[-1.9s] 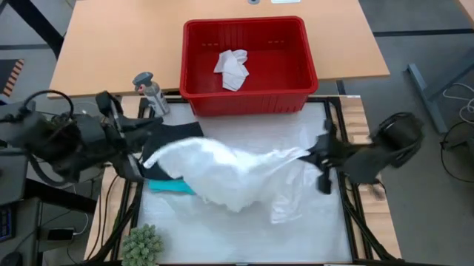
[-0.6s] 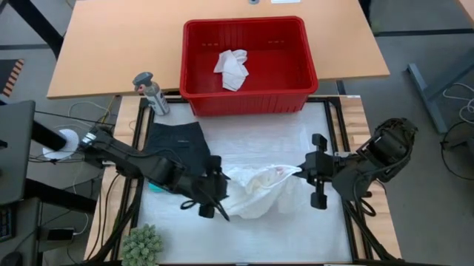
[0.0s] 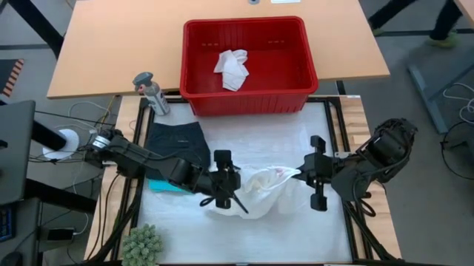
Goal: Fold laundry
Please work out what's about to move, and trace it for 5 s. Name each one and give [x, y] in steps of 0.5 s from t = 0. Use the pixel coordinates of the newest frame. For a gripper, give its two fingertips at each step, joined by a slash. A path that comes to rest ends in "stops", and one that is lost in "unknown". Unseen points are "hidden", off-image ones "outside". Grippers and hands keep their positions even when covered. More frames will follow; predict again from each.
white lace shirt: [252, 192] [249, 186] [243, 186] [233, 190] [228, 194] [224, 197] [224, 197] [224, 197] [224, 197] [224, 196] [226, 186]
robot's left gripper: [241, 169]/[241, 183] [235, 167]/[235, 168] [215, 143]/[215, 143] [199, 155]/[199, 155] [180, 203]/[180, 203] [178, 209]/[178, 209] [184, 199]/[184, 199] [186, 197]/[186, 197] [185, 198]/[185, 198] [185, 198]/[185, 198] [193, 180]/[193, 180]
robot's right gripper: [288, 175]/[288, 174] [288, 171]/[288, 170] [278, 165]/[279, 160] [263, 173]/[264, 160] [248, 171]/[243, 158] [251, 191]/[244, 181] [248, 189]/[243, 177] [239, 198]/[235, 187] [238, 208]/[233, 197] [236, 213]/[233, 206] [250, 171]/[250, 170]

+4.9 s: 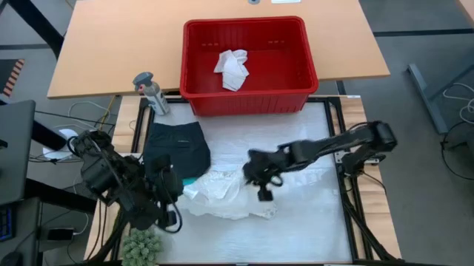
white lace shirt: [224, 194] [234, 155] [250, 96] [258, 113] [247, 133] [250, 101] [257, 118] [244, 174] [234, 242] [248, 185] [247, 162]
robot's left gripper: [190, 189]/[190, 189] [202, 124]/[202, 124] [198, 40]/[198, 40] [201, 85]/[201, 85] [192, 114]/[192, 114] [180, 28]/[180, 28] [200, 110]/[200, 110] [202, 205]/[202, 205] [155, 228]/[155, 228] [180, 112]/[180, 112] [195, 139]/[195, 139]
robot's right gripper: [244, 183]/[244, 182] [278, 116]/[279, 115] [317, 50]/[318, 49] [325, 74]/[326, 74] [315, 81]/[315, 81] [333, 35]/[334, 34] [318, 88]/[318, 88] [293, 189]/[293, 189] [330, 231]/[329, 230] [314, 139]/[314, 138] [286, 137]/[287, 137]

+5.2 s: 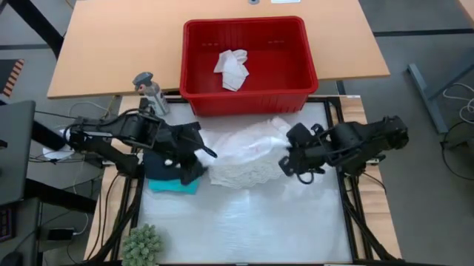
white lace shirt: [247, 153] [253, 213] [243, 255] [241, 263] [235, 261] [236, 250] [246, 230] [251, 210] [256, 198] stops
robot's left gripper: [202, 164]/[202, 164] [200, 220]/[200, 220] outside outside outside [166, 231]/[166, 231] [197, 175]/[197, 175] [199, 141]/[199, 141] [212, 127]/[213, 129] [208, 115]/[208, 123] [217, 166]/[216, 174]
robot's right gripper: [288, 151]/[288, 150] [319, 233]/[319, 232] outside outside outside [330, 260]/[331, 259] [293, 210]/[294, 210] [305, 158]/[305, 158] [313, 131]/[314, 130] [313, 127]/[321, 121] [293, 153]/[299, 147]

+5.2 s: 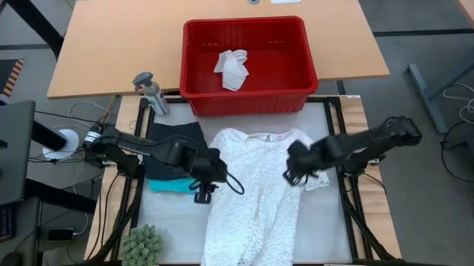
white lace shirt: [257, 197] [258, 196] [258, 196] [258, 196] [258, 196] [261, 193] [267, 184] [271, 180] stops
robot's left gripper: [220, 177]/[219, 185] [226, 188]/[225, 191] [225, 193]/[225, 193] [228, 206]/[228, 206] [228, 194]/[228, 194] [228, 194]/[228, 194] [228, 194]/[228, 194] [226, 195]/[226, 195] [220, 192]/[220, 192] [213, 193]/[213, 193] [213, 193]/[213, 193]
robot's right gripper: [291, 171]/[297, 166] [289, 206]/[290, 206] [300, 207]/[301, 207] [311, 165]/[312, 164] [287, 182]/[288, 182] [304, 186]/[304, 186] [303, 139]/[303, 139] [276, 142]/[277, 141] [244, 205]/[244, 204] [238, 232]/[240, 224] [249, 230]/[252, 223]

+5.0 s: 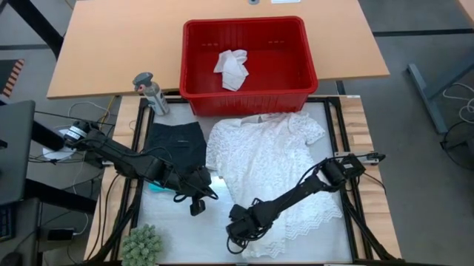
white lace shirt: [271, 180] [281, 177] [287, 181] [287, 182] [283, 183] [273, 186] [259, 193] [253, 198] [251, 198] [257, 193] [263, 188]
robot's left gripper: [213, 193]/[213, 193] [218, 192]/[218, 192] [229, 198]/[225, 207] [233, 186]/[229, 196] [229, 192]/[229, 192] [193, 187]/[193, 187] [172, 205]/[172, 205] [161, 216]/[161, 216] [163, 216]/[163, 216] [186, 214]/[186, 214] [196, 209]/[196, 209]
robot's right gripper: [247, 231]/[251, 223] [292, 233]/[292, 232] [308, 261]/[309, 254] outside/[312, 258] [307, 265]/[310, 256] [299, 256]/[304, 248] [306, 224]/[314, 219] [304, 214]/[310, 213] [304, 208]/[304, 208] [313, 174]/[313, 174] [312, 155]/[314, 154]

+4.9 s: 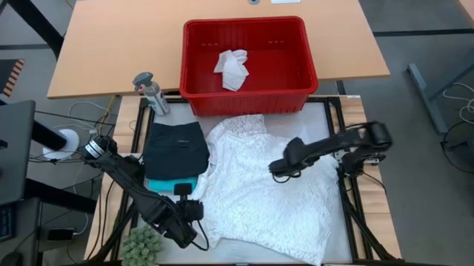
white lace shirt: [263, 188] [263, 188] [263, 188] [263, 188] [263, 188] [263, 188] [265, 188] [269, 191] [273, 205] stops
robot's left gripper: [196, 209]/[196, 209] [197, 208]/[197, 208] [198, 207]/[198, 207] [200, 205]/[200, 205] [201, 205]/[201, 205] [202, 204]/[202, 204] [203, 202]/[203, 202] [210, 201]/[210, 201] [200, 218]/[200, 218] [205, 190]/[205, 190] [211, 238]/[210, 239]
robot's right gripper: [311, 155]/[313, 154] [276, 220]/[277, 216] [290, 258]/[291, 252] [296, 261]/[300, 246] [298, 258]/[301, 242] [302, 256]/[305, 243] [305, 250]/[306, 249] [315, 258]/[316, 257] outside [326, 249]/[327, 248] [326, 249]/[327, 248]

